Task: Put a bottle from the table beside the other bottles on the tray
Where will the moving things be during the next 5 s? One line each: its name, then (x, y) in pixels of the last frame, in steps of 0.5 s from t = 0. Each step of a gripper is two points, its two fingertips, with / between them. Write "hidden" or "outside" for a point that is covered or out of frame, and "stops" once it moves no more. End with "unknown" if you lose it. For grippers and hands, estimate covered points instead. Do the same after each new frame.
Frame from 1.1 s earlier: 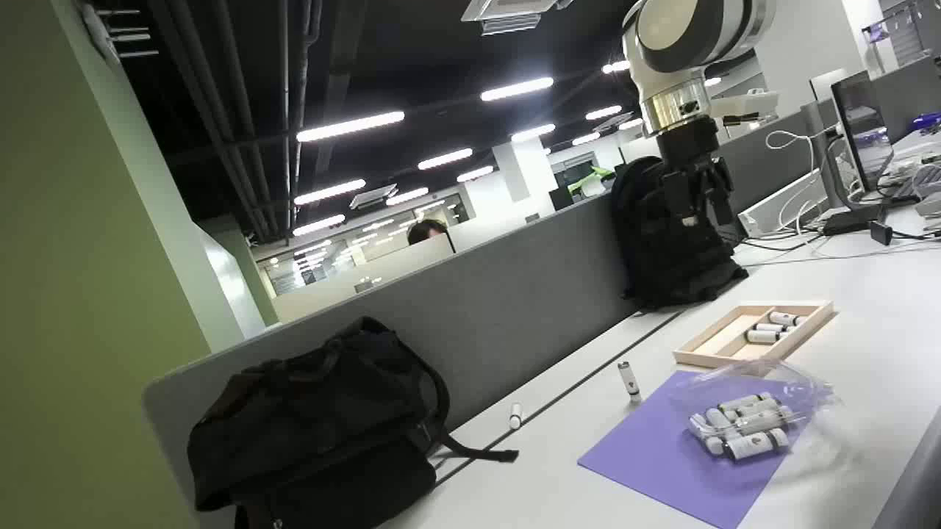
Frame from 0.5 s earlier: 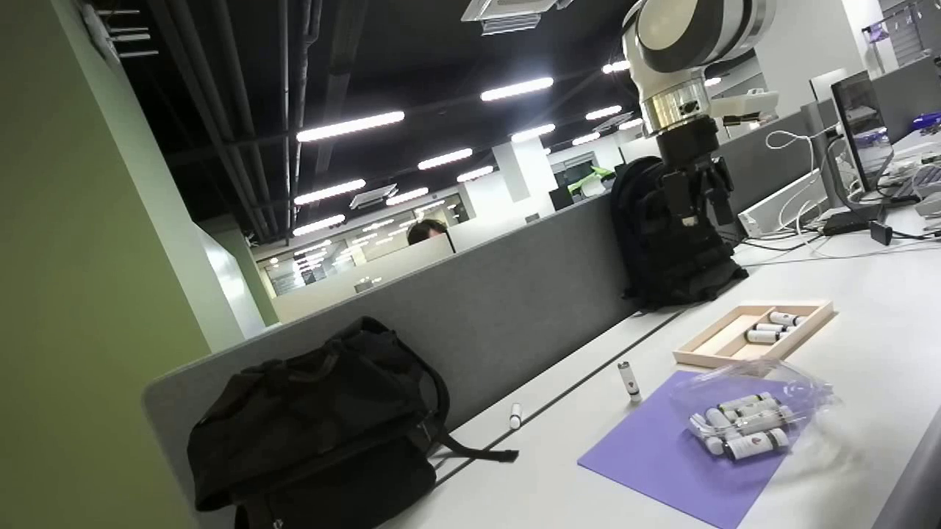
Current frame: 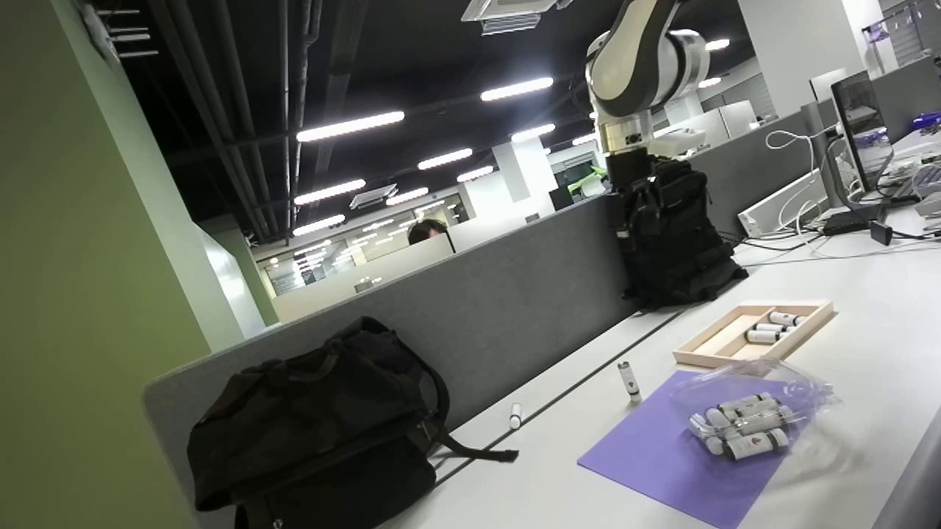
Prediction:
small white bottle: (629, 379) (629, 379) (629, 379) (629, 379) (629, 378) (627, 375) (636, 368) (677, 346) (718, 324) (745, 319) (747, 330)
gripper: (650, 233)/(629, 248) (604, 274)/(584, 289) (606, 326)/(587, 342) (629, 341)/(613, 360) (637, 356)/(624, 375) (628, 367)/(622, 377) (623, 349)/(617, 356) (661, 291)/(654, 298) (719, 290)/(712, 299) (739, 307)/(733, 316) (744, 313)/(738, 323)

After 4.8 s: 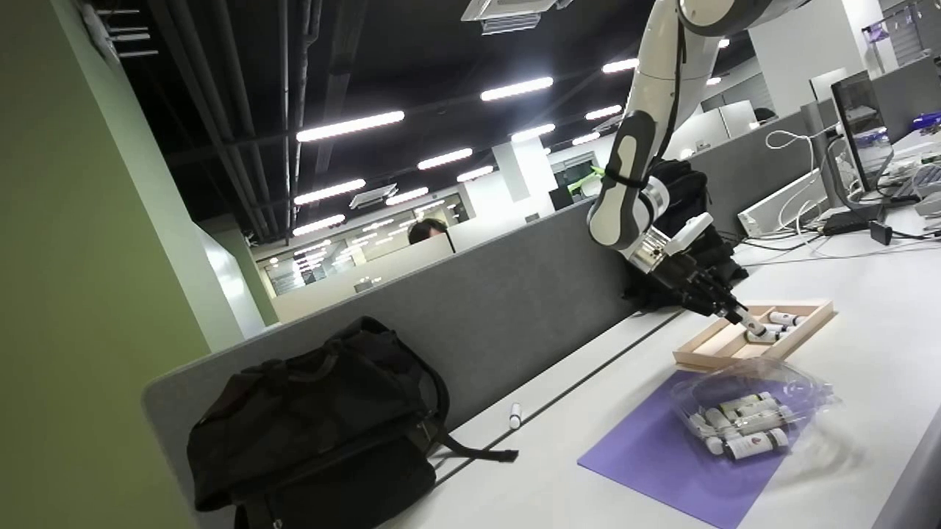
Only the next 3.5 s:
small white bottle: (750, 323) (743, 340) (728, 351) (729, 351) stops
gripper: (743, 312)/(737, 321) (744, 311)/(736, 324) (722, 296)/(710, 317) (703, 295)/(698, 306) (694, 312)/(693, 315) (697, 333)/(696, 337) (712, 340)/(711, 344) (713, 337)/(712, 341)

